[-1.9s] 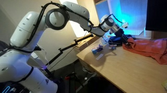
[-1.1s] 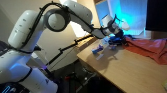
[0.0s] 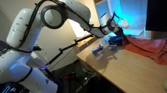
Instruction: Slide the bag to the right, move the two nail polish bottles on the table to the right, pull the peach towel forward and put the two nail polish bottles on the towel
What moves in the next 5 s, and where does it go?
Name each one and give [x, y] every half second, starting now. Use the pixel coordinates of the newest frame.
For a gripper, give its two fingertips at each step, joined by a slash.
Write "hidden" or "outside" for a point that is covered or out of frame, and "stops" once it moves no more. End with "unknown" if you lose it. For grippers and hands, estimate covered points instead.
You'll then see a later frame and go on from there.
peach towel: [148, 49] [142, 46] [137, 44] [133, 44] [133, 46] [133, 50] [132, 52] [132, 53] [133, 53] [133, 53] [132, 54]
gripper: [127, 40]/[127, 41] [122, 36]/[122, 36] [118, 30]/[118, 30] [117, 28]/[117, 29] [122, 34]/[122, 35] [118, 47]/[117, 47] [111, 57]/[110, 58] [111, 60]/[110, 60] [112, 57]/[112, 59] [111, 57]/[111, 59] [103, 50]/[105, 53]

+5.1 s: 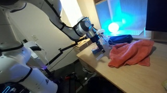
peach towel: [132, 54] [132, 54] [132, 54] [132, 54] [132, 54] [132, 54] [133, 54] [141, 58] [141, 62] [136, 66] [134, 67]
gripper: [103, 49]/[104, 52] [108, 43]/[110, 48] [115, 47]/[116, 53] [124, 52]/[126, 59] [127, 58]/[131, 65] [128, 58]/[130, 62] [128, 58]/[129, 59] [130, 58]/[130, 60] [126, 58]/[125, 60] [120, 69]/[119, 71] [118, 73]/[116, 74]

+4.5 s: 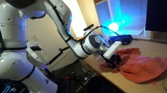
peach towel: [136, 66] [134, 67] [133, 68] [132, 67] [130, 67] stops
gripper: [120, 68]/[119, 70] [118, 73]/[116, 74] [115, 70]/[112, 75] [113, 67]/[109, 76] [111, 54]/[111, 63] [109, 46]/[109, 55] [108, 46]/[108, 54] [107, 48]/[107, 56] [103, 45]/[104, 50] [103, 41]/[106, 44] [104, 40]/[108, 43]

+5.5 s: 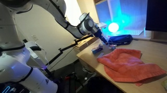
gripper: [104, 41]/[107, 44] [105, 40]/[108, 43] [110, 41]/[112, 45] [113, 45]/[114, 49] [113, 46]/[114, 51] [114, 46]/[116, 51] [116, 48]/[116, 49] [115, 46]/[116, 46] [113, 45]/[114, 47] [110, 44]/[111, 48] [109, 45]/[111, 48]

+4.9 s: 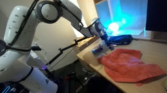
dark nail polish bottle: [111, 49] [111, 49] [112, 49] [112, 49] [112, 49] [112, 48] [112, 46] [110, 41] [113, 48] [114, 56] [114, 58]
pink nail polish bottle: [113, 45] [115, 46] [116, 46] stops
gripper: [109, 45]/[110, 48] [111, 46]/[112, 49] [112, 47]/[112, 51] [112, 48]/[113, 52] [112, 49]/[113, 51] [112, 49]/[113, 51] [113, 46]/[114, 48] [112, 40]/[113, 42] [116, 46]/[115, 49] [117, 54]/[115, 57] [115, 51]/[113, 57]

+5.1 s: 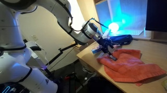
gripper: [113, 48]/[111, 54] [107, 41]/[108, 45] [108, 40]/[112, 42] [111, 42]/[116, 43] [113, 43]/[118, 45] [113, 44]/[119, 46] [113, 45]/[118, 47] [113, 46]/[118, 48] [114, 46]/[117, 47] [115, 44]/[118, 45] [119, 42]/[121, 43]

